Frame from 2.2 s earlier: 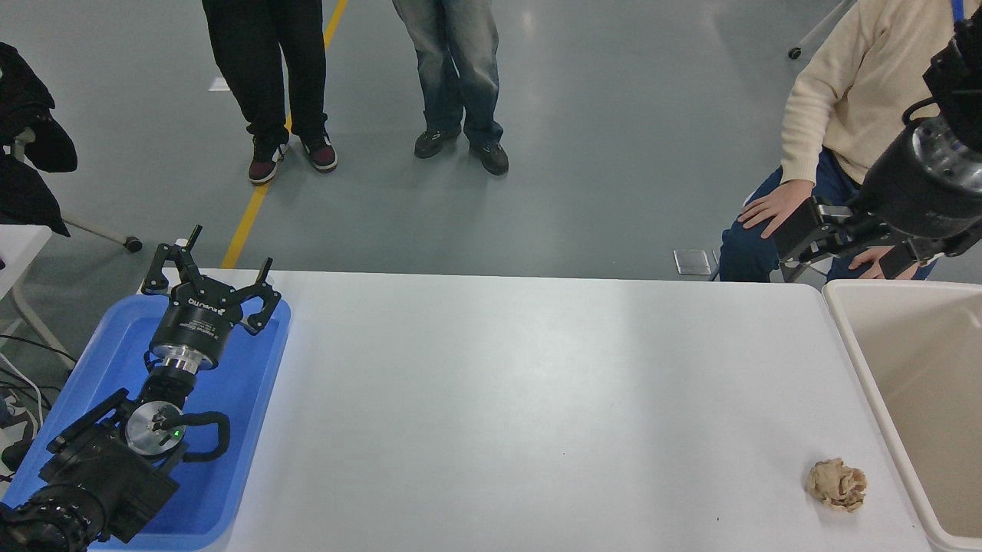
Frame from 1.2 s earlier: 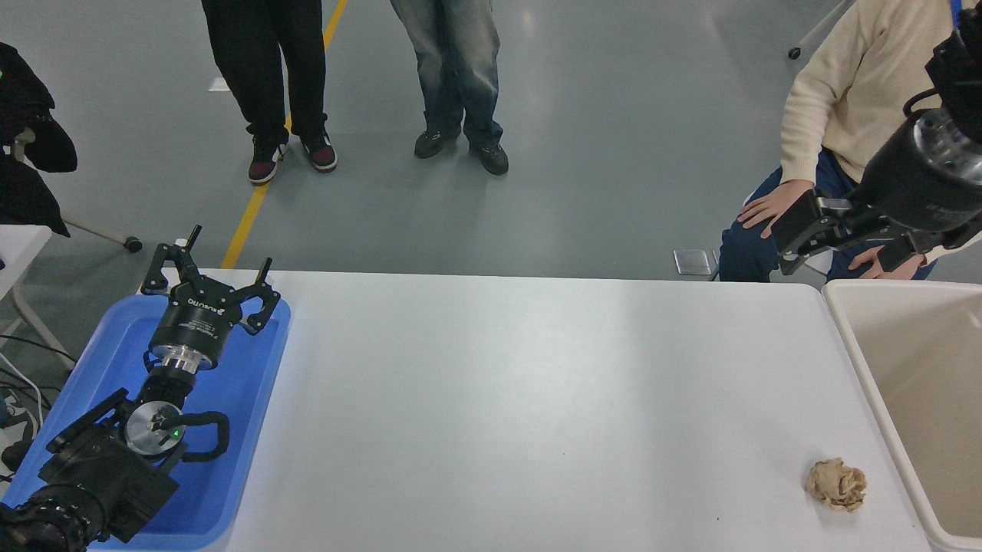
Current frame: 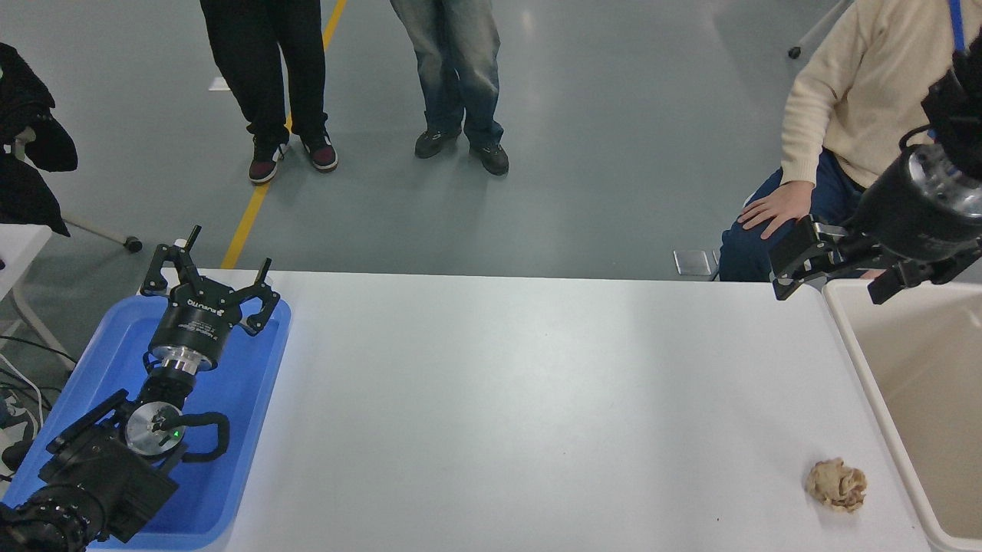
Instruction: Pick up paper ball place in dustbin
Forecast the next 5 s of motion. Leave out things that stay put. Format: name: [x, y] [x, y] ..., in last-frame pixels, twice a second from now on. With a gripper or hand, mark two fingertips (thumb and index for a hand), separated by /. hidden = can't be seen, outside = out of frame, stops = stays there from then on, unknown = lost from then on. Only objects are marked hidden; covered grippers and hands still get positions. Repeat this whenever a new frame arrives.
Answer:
crumpled brown paper ball: [836, 485] [836, 485] [836, 485] [836, 485] [836, 485] [836, 485] [836, 485] [838, 488] [844, 493] [853, 485] [875, 412]
right gripper: [779, 297]/[876, 301] [874, 381]/[969, 411] [850, 427]/[933, 456] [833, 456]/[912, 481] [815, 467]/[890, 492] [803, 470]/[878, 494] [803, 474]/[877, 497] [812, 484]/[867, 500] [824, 492]/[865, 500] [835, 485]/[873, 490] [854, 412]/[897, 413]

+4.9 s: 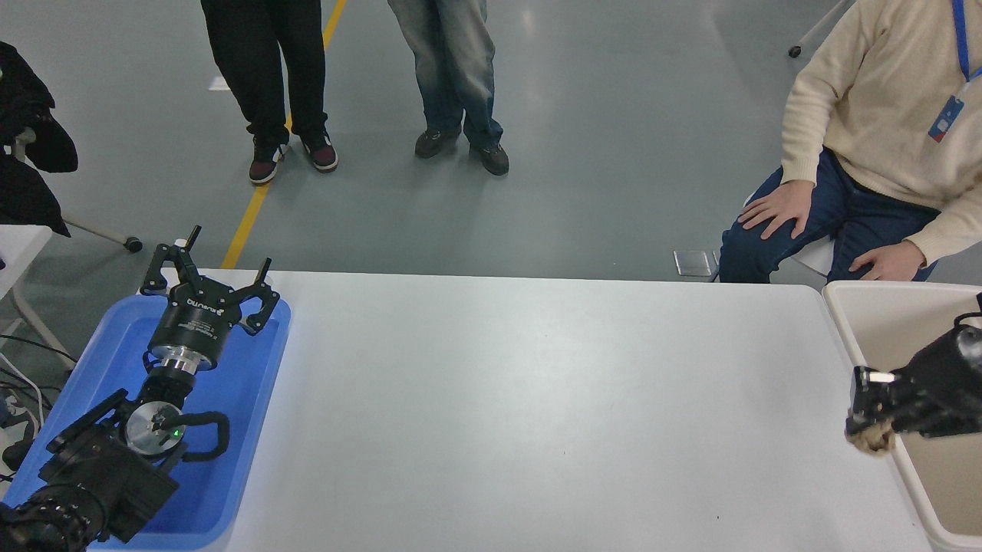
crumpled brown paper ball: [870, 431] [902, 313] [944, 270] hidden hidden hidden hidden hidden hidden hidden hidden
right gripper: [850, 431]/[891, 432] [879, 313]/[925, 310] [916, 265]/[967, 264] outside outside outside outside outside outside outside outside
left hand: [793, 238]/[763, 238] [792, 236]/[761, 238] [795, 236]/[764, 236] [792, 235]/[762, 236] [794, 237]/[764, 239] [793, 236]/[763, 238] [793, 236]/[763, 238] [793, 236]/[763, 236] [830, 222]/[820, 228] [893, 313]/[910, 330] outside

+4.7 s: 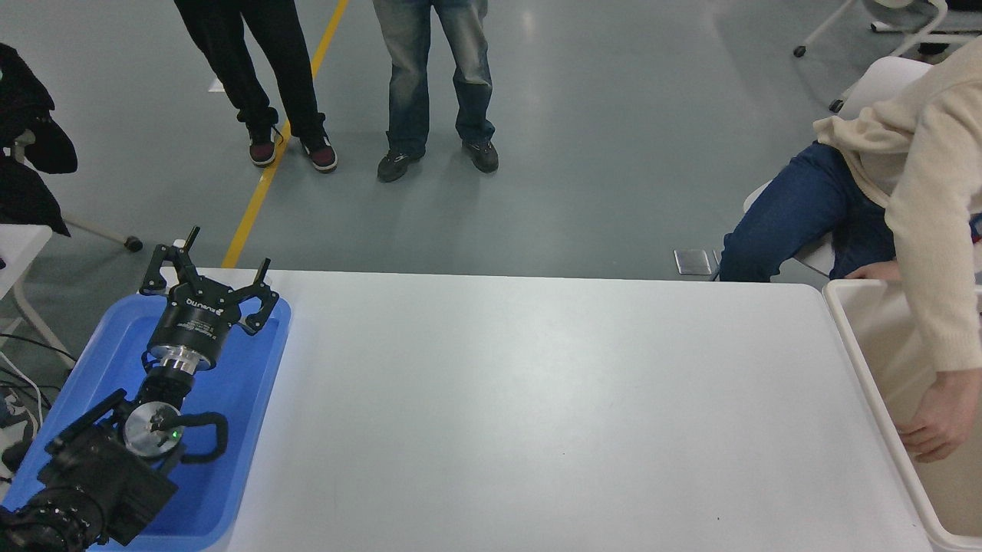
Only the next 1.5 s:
white paper cup: hidden hidden [934, 409] [896, 304]
clear plastic bottle: hidden hidden [959, 389] [941, 273]
right gripper: outside [864, 307]/[899, 248] [789, 286]/[845, 240] [739, 261]/[804, 218]
left hand: [898, 431]/[910, 452] outside [954, 434]/[951, 457] [901, 301]/[911, 317]
right hand: [845, 278]/[856, 288] outside outside [945, 242]/[944, 268]

